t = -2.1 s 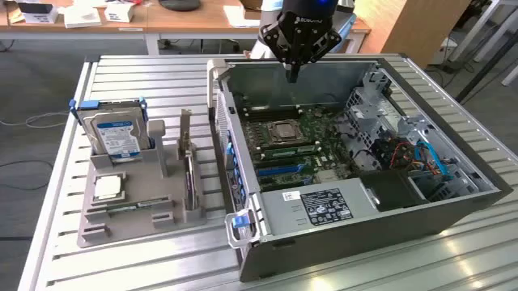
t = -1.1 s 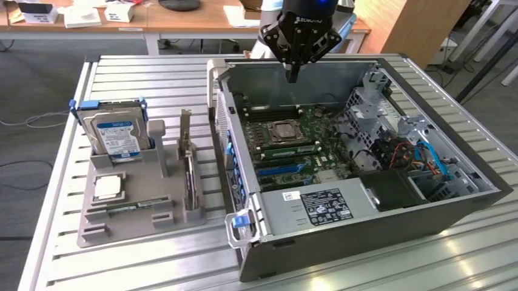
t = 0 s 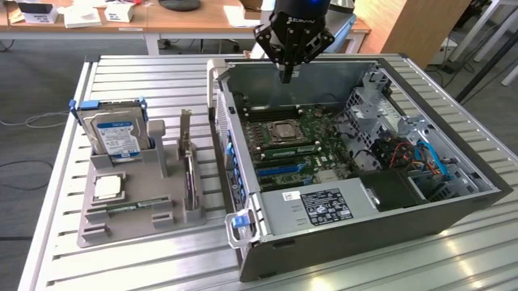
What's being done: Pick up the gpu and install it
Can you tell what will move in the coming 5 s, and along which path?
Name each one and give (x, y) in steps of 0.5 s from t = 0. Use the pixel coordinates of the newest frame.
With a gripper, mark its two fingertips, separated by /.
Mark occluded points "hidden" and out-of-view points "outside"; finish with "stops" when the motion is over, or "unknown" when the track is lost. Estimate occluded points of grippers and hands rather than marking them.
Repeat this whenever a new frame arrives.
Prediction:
gripper: (284, 79)/(284, 79) (277, 80)/(277, 80) (268, 81)/(268, 81) (258, 81)/(258, 81) (250, 82)/(250, 82) (242, 83)/(242, 83) (234, 83)/(233, 83) (226, 84)/(226, 84) (218, 84)/(218, 84) (210, 85)/(210, 85) (202, 85)/(202, 85)

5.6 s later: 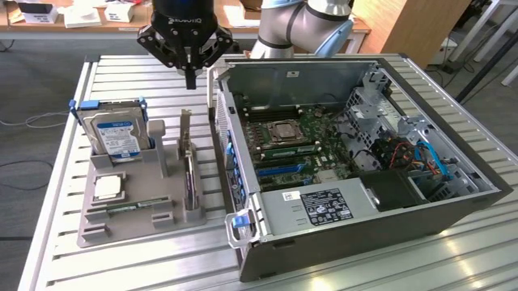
gripper: (192, 86)/(191, 86) (182, 87)/(182, 87) (179, 87)/(179, 87) (179, 87)/(179, 87) (179, 89)/(179, 89) (180, 94)/(179, 94) (180, 98)/(180, 98) (180, 101)/(180, 102) (181, 105)/(180, 105) stops

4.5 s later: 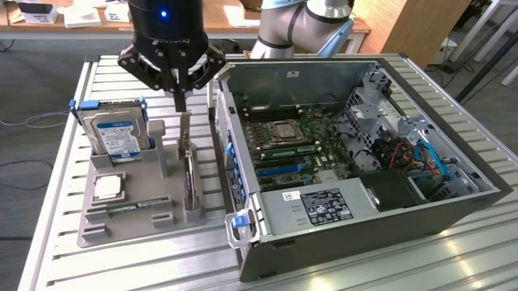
gripper: (181, 108)/(181, 108) (181, 108)/(181, 108) (181, 108)/(181, 108) (186, 108)/(176, 109) (191, 108)/(170, 108) (192, 108)/(170, 109) (192, 112)/(170, 113) (193, 116)/(171, 116) (193, 118)/(171, 119) (193, 121)/(171, 122) (193, 123)/(172, 124)

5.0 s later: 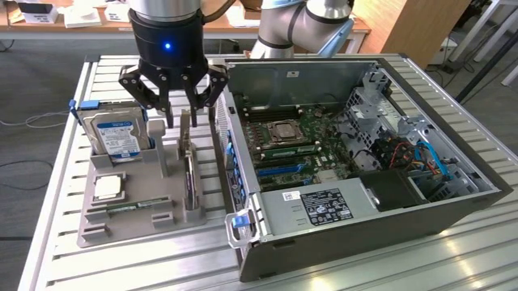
gripper: (193, 123)/(172, 124) (193, 125)/(172, 126) (193, 127)/(172, 128) (194, 130)/(173, 131) (194, 134)/(173, 135) (194, 134)/(173, 136) (194, 137)/(173, 138) (194, 140)/(174, 141) (195, 142)/(174, 143) (195, 146)/(175, 147) (195, 148)/(175, 149)

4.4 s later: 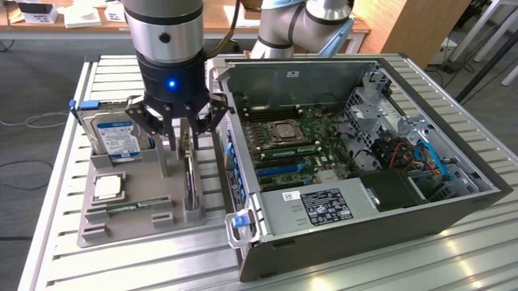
gripper: (195, 145)/(175, 146) (195, 148)/(175, 149) (195, 149)/(175, 150) (195, 152)/(176, 153) (195, 152)/(176, 153) (196, 152)/(177, 154) (197, 156)/(177, 157) (197, 159)/(178, 161) (198, 162)/(179, 164) stops

